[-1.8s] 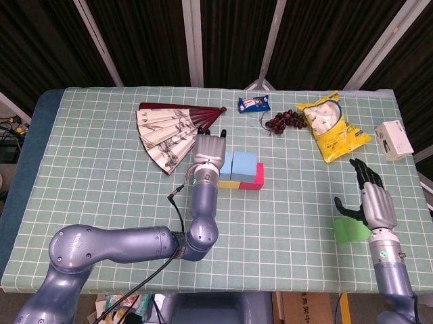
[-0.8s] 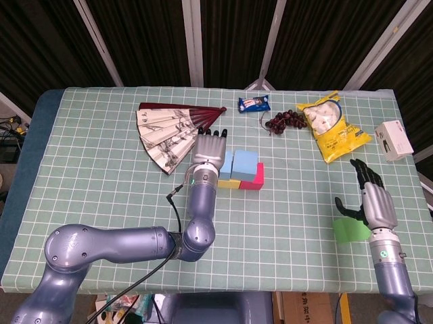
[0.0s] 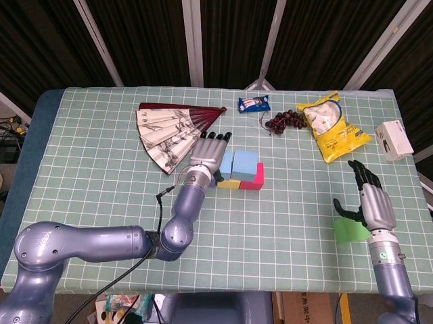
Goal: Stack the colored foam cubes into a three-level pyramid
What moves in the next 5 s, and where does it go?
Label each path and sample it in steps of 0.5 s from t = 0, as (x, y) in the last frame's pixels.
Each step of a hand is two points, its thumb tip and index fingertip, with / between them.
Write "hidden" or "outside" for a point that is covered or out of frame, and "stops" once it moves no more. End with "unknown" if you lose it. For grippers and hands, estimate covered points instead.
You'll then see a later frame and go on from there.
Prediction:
left robot hand: (222, 180)/(229, 133) (232, 183)/(243, 137) (235, 185)/(247, 138) (234, 185)/(246, 138) (233, 185)/(246, 139) (232, 185)/(245, 138) (229, 181)/(240, 134) (213, 173)/(222, 124) (162, 178)/(165, 125) (119, 208)/(116, 154) (104, 225)/(98, 172)
right robot hand: (334, 199)/(348, 161) (334, 199)/(348, 161) (333, 199)/(348, 161) (333, 200)/(347, 162) (333, 200)/(346, 163) (332, 200)/(345, 163) (333, 200)/(345, 163) (332, 201)/(345, 164) (333, 205)/(343, 167) (349, 217)/(357, 177) (359, 231)/(361, 191)

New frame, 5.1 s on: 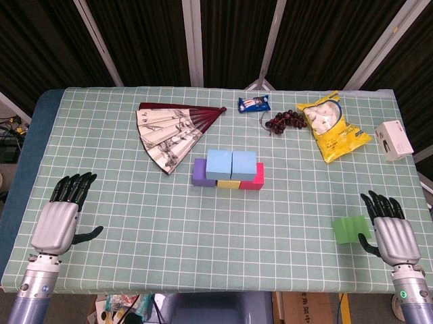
green foam cube: (351, 229) (351, 229) (351, 229) (351, 231) (348, 232) (342, 222) (330, 196) (287, 173) (252, 156) (239, 155) (234, 155)
left robot hand: (102, 227)/(96, 175) (103, 228)/(97, 176) (104, 227)/(97, 175) (104, 227)/(98, 175) (104, 227)/(98, 175) (104, 225)/(98, 174) (106, 224)/(101, 172) (101, 217)/(96, 167) (99, 215)/(94, 165) stops
right robot hand: (360, 234)/(361, 194) (354, 242)/(350, 203) (358, 248)/(350, 207) (353, 248)/(346, 207) (348, 246)/(343, 205) (340, 235)/(341, 192) (327, 210)/(332, 162) (286, 187)/(288, 137) (249, 170)/(252, 121) (235, 169)/(240, 121) (231, 169)/(229, 121)

